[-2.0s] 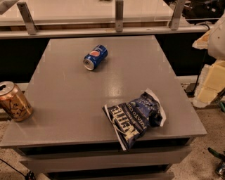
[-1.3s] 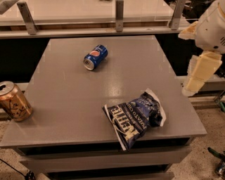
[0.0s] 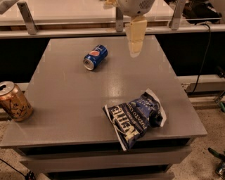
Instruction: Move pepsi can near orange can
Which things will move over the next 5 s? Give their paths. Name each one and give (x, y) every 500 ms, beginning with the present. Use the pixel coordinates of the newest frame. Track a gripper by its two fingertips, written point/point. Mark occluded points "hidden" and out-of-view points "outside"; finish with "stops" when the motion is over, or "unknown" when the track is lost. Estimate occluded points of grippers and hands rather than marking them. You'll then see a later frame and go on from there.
blue pepsi can: (96, 57) (96, 57) (96, 57) (96, 57) (96, 57) (96, 57) (96, 57) (94, 58) (92, 59) (91, 59) (91, 54)
robot gripper: (104, 7)/(134, 56) (101, 9)/(133, 56) (95, 16)/(132, 54) (92, 21)/(132, 51) (91, 25)/(130, 50) (87, 31)/(125, 54) (82, 38)/(118, 60) (82, 47)/(107, 63) (81, 56)/(97, 66) (80, 55)/(96, 67) (80, 50)/(97, 63)

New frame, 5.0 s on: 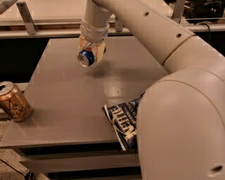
blue pepsi can: (91, 54) (89, 52) (86, 54) (77, 62) (60, 78) (56, 82) (55, 86) (51, 92) (49, 95) (47, 95) (43, 98)
robot gripper: (80, 50)/(97, 63) (77, 49)/(96, 62) (74, 51)/(94, 64) (65, 59)/(87, 72) (44, 74)/(71, 89) (40, 78)/(68, 92) (39, 82)/(67, 96) (34, 89)/(63, 101) (32, 91)/(62, 103) (30, 91)/(59, 103) (18, 84)/(66, 104)

